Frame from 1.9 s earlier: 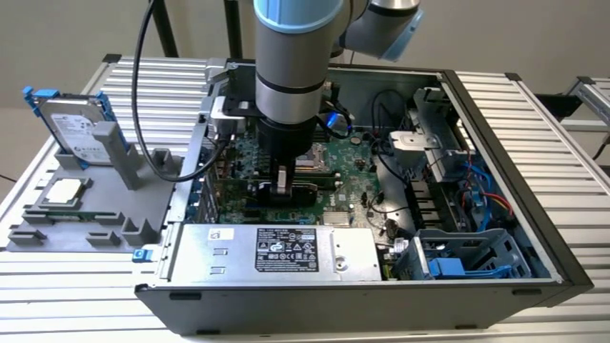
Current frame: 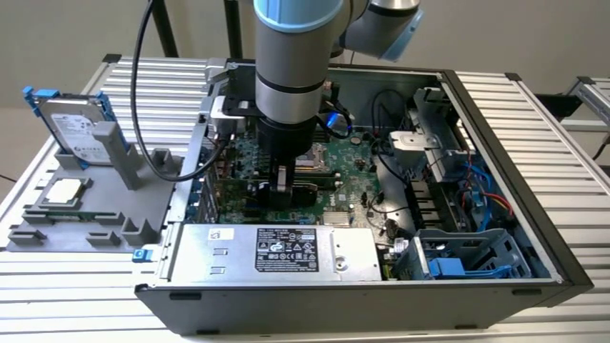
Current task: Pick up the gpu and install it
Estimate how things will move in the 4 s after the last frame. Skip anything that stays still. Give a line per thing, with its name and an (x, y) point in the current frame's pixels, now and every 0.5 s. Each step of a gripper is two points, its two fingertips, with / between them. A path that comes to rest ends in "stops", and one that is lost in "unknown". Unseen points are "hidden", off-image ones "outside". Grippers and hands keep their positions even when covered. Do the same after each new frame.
gripper: (279, 175)/(278, 212) (279, 171)/(278, 215) (279, 168)/(278, 212) (280, 161)/(278, 205) (280, 155)/(279, 199) (280, 151)/(279, 195) (280, 149)/(279, 193) (280, 149)/(279, 193) (279, 176)/(279, 176)

